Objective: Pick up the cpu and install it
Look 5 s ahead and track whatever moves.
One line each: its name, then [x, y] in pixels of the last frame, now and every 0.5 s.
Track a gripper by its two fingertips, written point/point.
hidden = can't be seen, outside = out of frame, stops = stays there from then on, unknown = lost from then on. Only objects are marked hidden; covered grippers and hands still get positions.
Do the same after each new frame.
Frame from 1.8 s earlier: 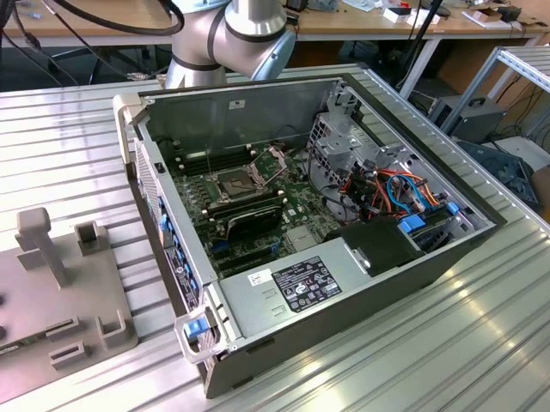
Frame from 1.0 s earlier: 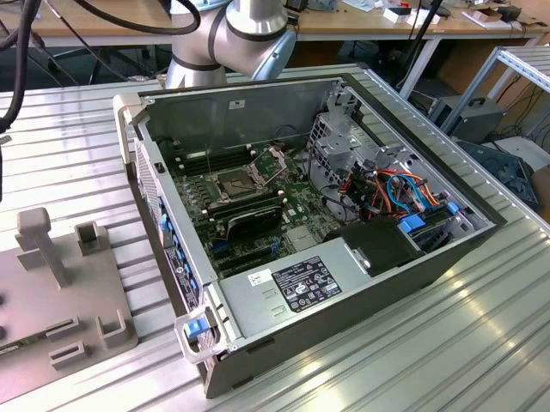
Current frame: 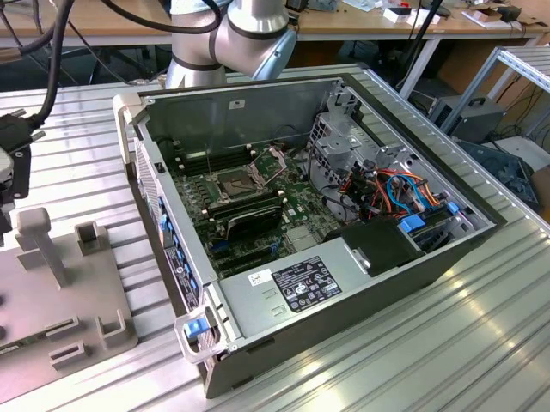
square silver CPU chip: hidden hidden hidden hidden [37, 219] [49, 216] [60, 213] [72, 211] [74, 210] [78, 208] [87, 204]
gripper: [10, 228]/outside [22, 225]/outside [35, 222]/outside [59, 217]/[8, 229] [66, 215]/[15, 228] [69, 214]/[19, 227] [86, 210]/[38, 222] [99, 207]/[53, 219] [100, 207]/[53, 219] [99, 207]/[53, 218] [101, 203]/[54, 214]

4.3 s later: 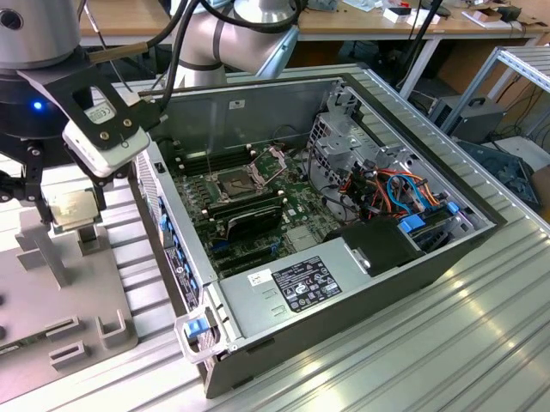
square silver CPU chip: [74, 210] [83, 205] [92, 202] [100, 200] [110, 198] [112, 196] [112, 195] [112, 194] [114, 192] [117, 189] [120, 187]
gripper: [99, 207]/[53, 218] [99, 206]/[52, 217] [117, 199]/[72, 210] [128, 196]/[84, 207] [134, 195]/[91, 205] [135, 195]/[91, 205] [134, 192]/[91, 203] [134, 191]/[90, 201] [139, 190]/[96, 200] [142, 186]/[98, 196] [141, 185]/[98, 195]

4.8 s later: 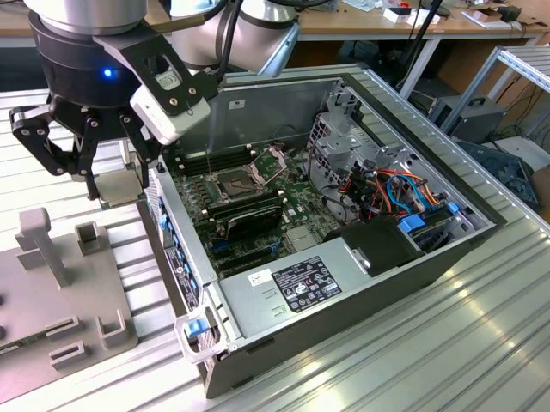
square silver CPU chip: [119, 187] [122, 186] [126, 186] [130, 185] [140, 183] [154, 179] [174, 175] [189, 172] [203, 168] [219, 165] [234, 162]
gripper: [141, 185]/[98, 195] [141, 185]/[98, 195] [142, 185]/[98, 195] [147, 183]/[104, 193] [161, 180]/[120, 190] [174, 178]/[133, 187] [190, 174]/[151, 183] [208, 170]/[171, 178] [220, 167]/[185, 175] [235, 164]/[201, 172] [251, 161]/[219, 168]

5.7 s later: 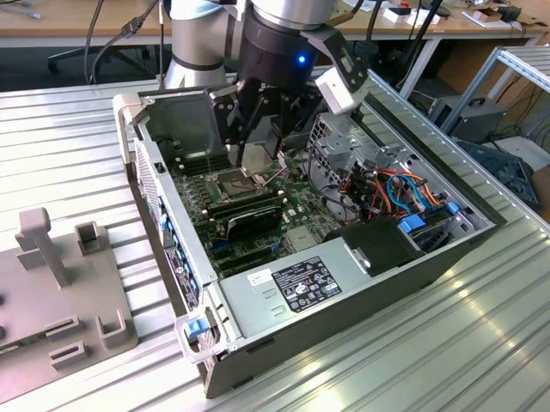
square silver CPU chip: [256, 158] [271, 155] [280, 154] [287, 152] [287, 152] [289, 152] [294, 151] [300, 149] stops
gripper: [270, 156]/[239, 163] [284, 153]/[255, 160] [294, 151]/[266, 158] [297, 150]/[269, 157] [297, 150]/[270, 157] [298, 150]/[270, 157] [304, 149]/[277, 155] [310, 148]/[283, 154] stops

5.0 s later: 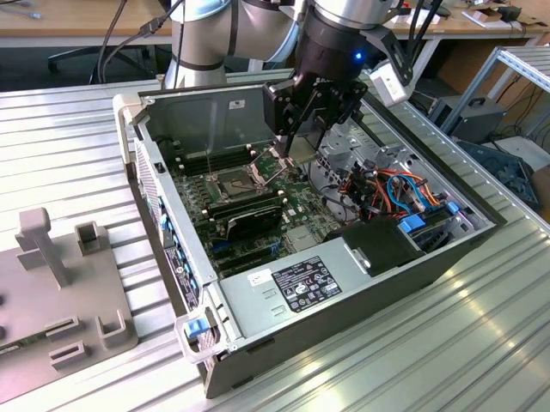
square silver CPU chip: [302, 149] [306, 148] [310, 148] [305, 145] [299, 142] [294, 139] [288, 137] [286, 135] stops
gripper: [311, 147]/[284, 153] [316, 146]/[290, 152] [319, 146]/[293, 152] [317, 144]/[292, 150] [312, 141]/[287, 147] [305, 137]/[279, 142] [296, 134]/[271, 139] [293, 133]/[267, 138] stops

